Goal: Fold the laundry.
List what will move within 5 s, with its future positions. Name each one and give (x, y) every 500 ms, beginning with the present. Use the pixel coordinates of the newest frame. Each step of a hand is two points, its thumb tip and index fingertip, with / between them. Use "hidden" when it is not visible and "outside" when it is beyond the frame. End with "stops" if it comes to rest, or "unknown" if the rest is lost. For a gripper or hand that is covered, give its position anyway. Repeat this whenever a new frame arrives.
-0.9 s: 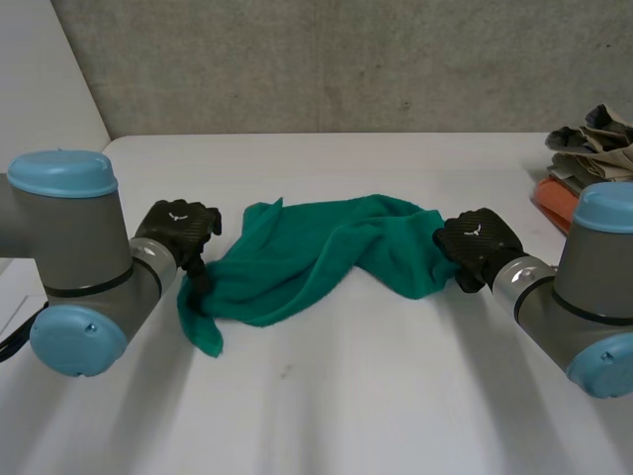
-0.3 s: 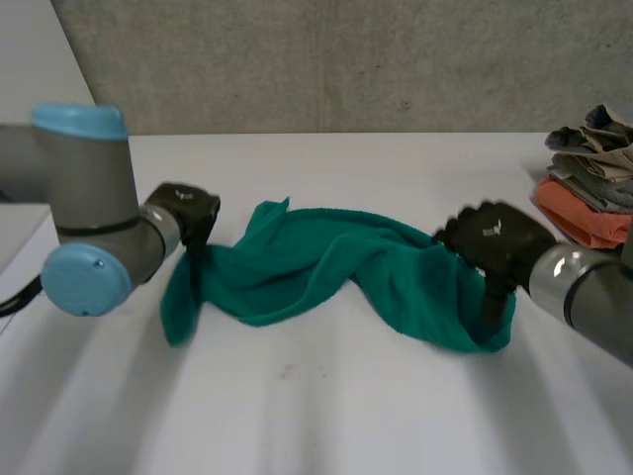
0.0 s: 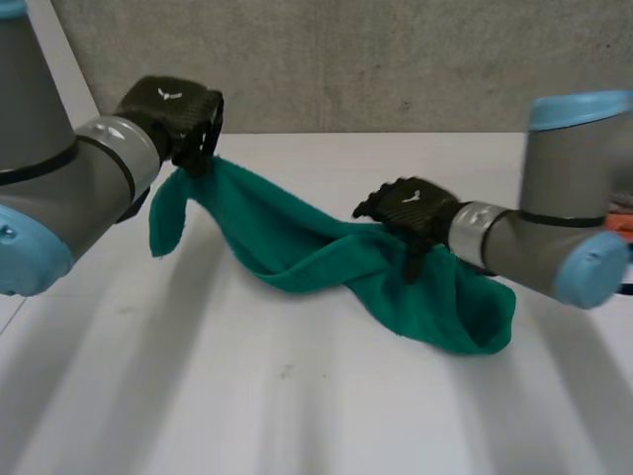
green towel: (336, 260) (316, 178) (312, 233) (318, 252) (318, 252) (320, 247) (335, 231) (354, 212) (354, 224) (347, 70) (322, 191)
left black-gloved robot hand: (196, 172)/(209, 158) (168, 114)/(173, 99) (186, 216)/(192, 203) (163, 237)/(184, 172) (150, 293)/(176, 241) (162, 291)/(191, 247) (152, 252)/(174, 216) (134, 208)/(146, 180) (141, 183)/(150, 165) (126, 50)/(138, 38) (148, 214)/(169, 175)
right black-gloved robot hand: (409, 281)/(355, 215) (433, 102)/(424, 79) (424, 277)/(407, 247) (450, 300)/(404, 243) (454, 289)/(432, 265) (471, 266)/(459, 249) (511, 229)/(497, 210) (556, 188)/(538, 168) (548, 164)/(529, 147) (539, 39)/(523, 29) (480, 227)/(465, 208)

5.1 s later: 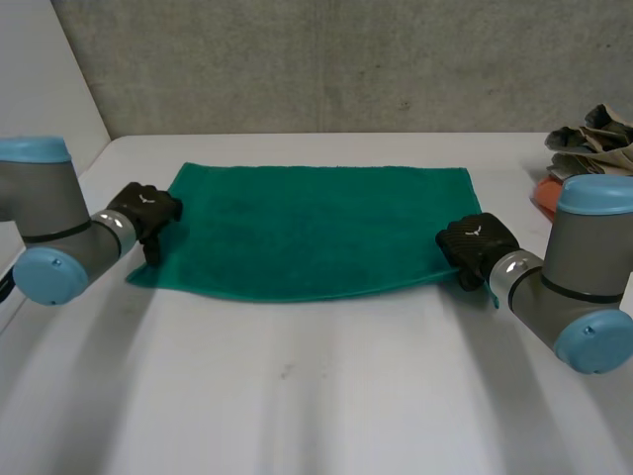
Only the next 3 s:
green towel: (316, 232) (316, 231) (316, 230) (321, 249) (323, 308) (329, 290) (331, 265)
left black-gloved robot hand: (154, 263)/(178, 218) (131, 292)/(161, 249) (151, 277)/(172, 254) (124, 280)/(150, 260) (96, 297)/(143, 255) (147, 270)/(174, 225) (133, 217)/(151, 191)
right black-gloved robot hand: (465, 282)/(450, 260) (478, 277)/(464, 258) (479, 278)/(465, 259) (503, 298)/(480, 277) (544, 321)/(491, 290) (518, 287)/(481, 255) (520, 236)/(494, 212)

